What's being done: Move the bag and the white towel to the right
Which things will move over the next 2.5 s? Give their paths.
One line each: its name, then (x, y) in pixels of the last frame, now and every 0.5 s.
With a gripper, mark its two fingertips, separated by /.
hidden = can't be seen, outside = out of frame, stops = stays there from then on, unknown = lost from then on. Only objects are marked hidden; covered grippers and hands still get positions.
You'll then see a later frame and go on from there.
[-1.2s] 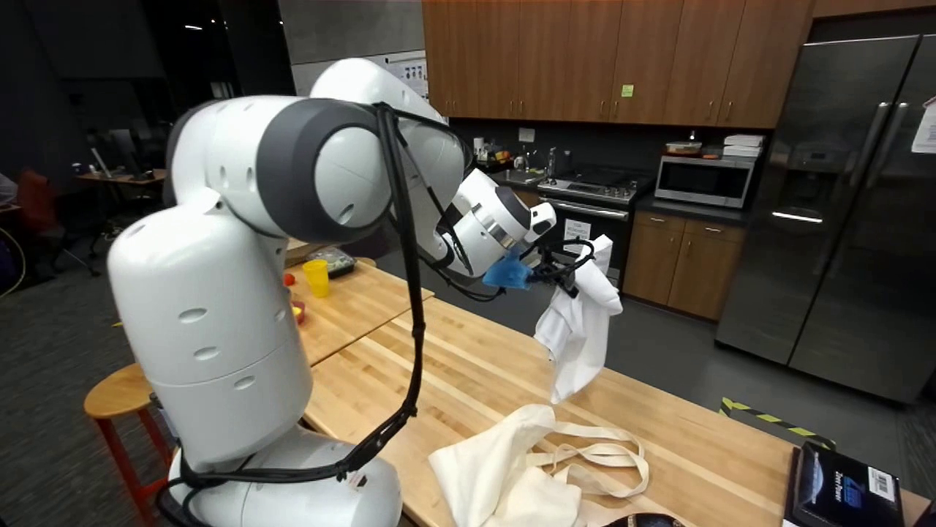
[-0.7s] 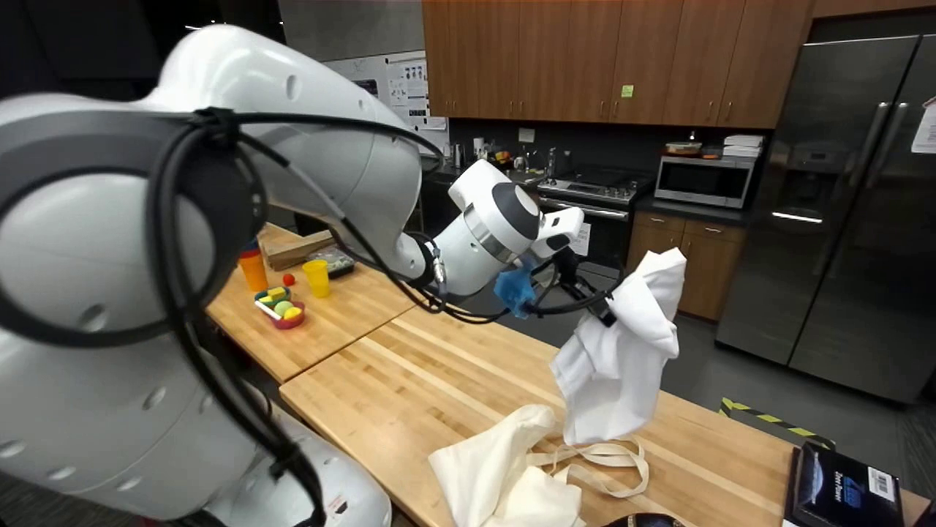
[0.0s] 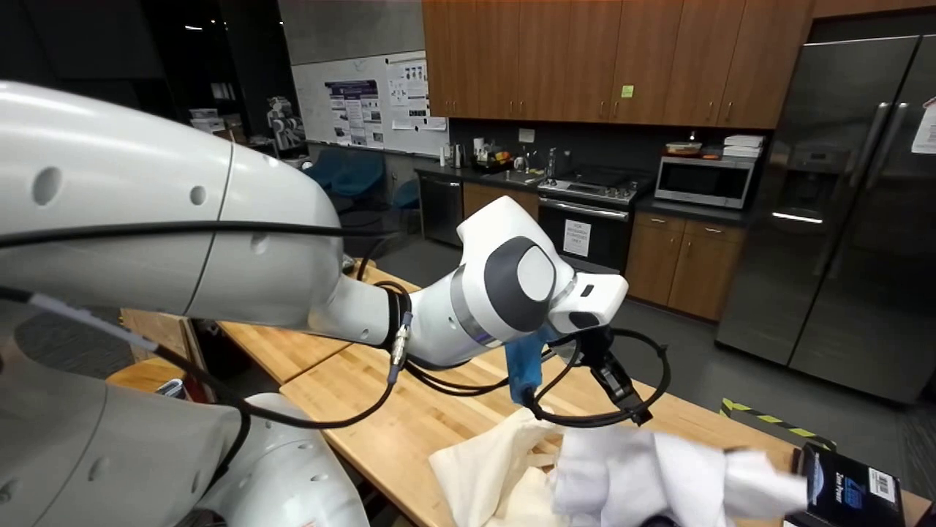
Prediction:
white towel: (663, 483) (639, 498) stops
gripper: (649, 420)/(644, 412) (648, 417)/(644, 410) (643, 408)/(633, 396) (569, 359)/(541, 346) (522, 371)/(488, 361) (535, 361)/(502, 353)

